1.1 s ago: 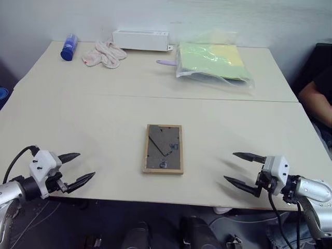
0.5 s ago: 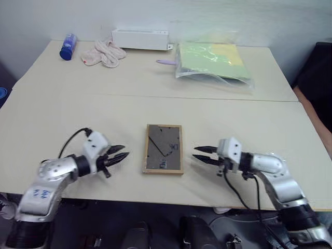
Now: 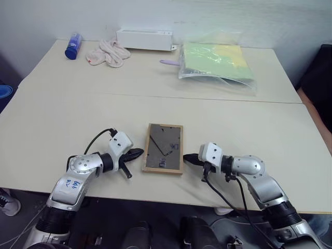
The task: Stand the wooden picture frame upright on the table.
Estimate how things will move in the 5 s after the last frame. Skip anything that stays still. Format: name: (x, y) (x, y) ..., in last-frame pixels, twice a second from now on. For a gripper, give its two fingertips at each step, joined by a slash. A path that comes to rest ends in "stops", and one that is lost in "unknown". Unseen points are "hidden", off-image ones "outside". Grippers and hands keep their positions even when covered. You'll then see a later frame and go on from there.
wooden picture frame: (163, 149) (163, 149) (163, 149) (162, 144) (160, 137) (162, 133) (163, 132) (163, 132) (162, 140) (164, 143) (163, 140)
left gripper: (143, 150)/(144, 151) (129, 169)/(129, 170) (145, 164)/(143, 166) (153, 160)/(150, 162) (154, 156)/(151, 158) (157, 155)/(154, 157) (157, 154)/(154, 156) (156, 154)/(154, 155) (154, 157)/(151, 159) (156, 158)/(153, 160) (147, 148)/(144, 153)
right gripper: (183, 156)/(183, 158) (191, 162)/(191, 163) (183, 161)/(183, 162) (182, 153)/(181, 159) (184, 139)/(181, 152) (176, 122)/(170, 146) (177, 125)/(173, 152) (177, 128)/(176, 159) (185, 116)/(181, 144) (182, 115)/(179, 134) (182, 121)/(180, 130)

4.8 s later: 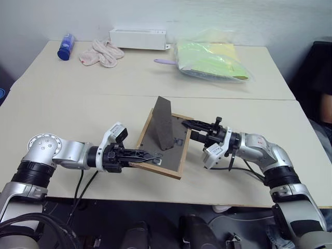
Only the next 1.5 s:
wooden picture frame: (163, 143) (162, 136) (184, 113) (191, 109)
left gripper: (155, 157)/(152, 159) (135, 135)/(133, 143) (131, 128)/(136, 148) (130, 126)/(139, 150)
right gripper: (182, 122)/(180, 131) (183, 121)/(181, 130) (187, 130)/(190, 128) (188, 137)/(192, 131)

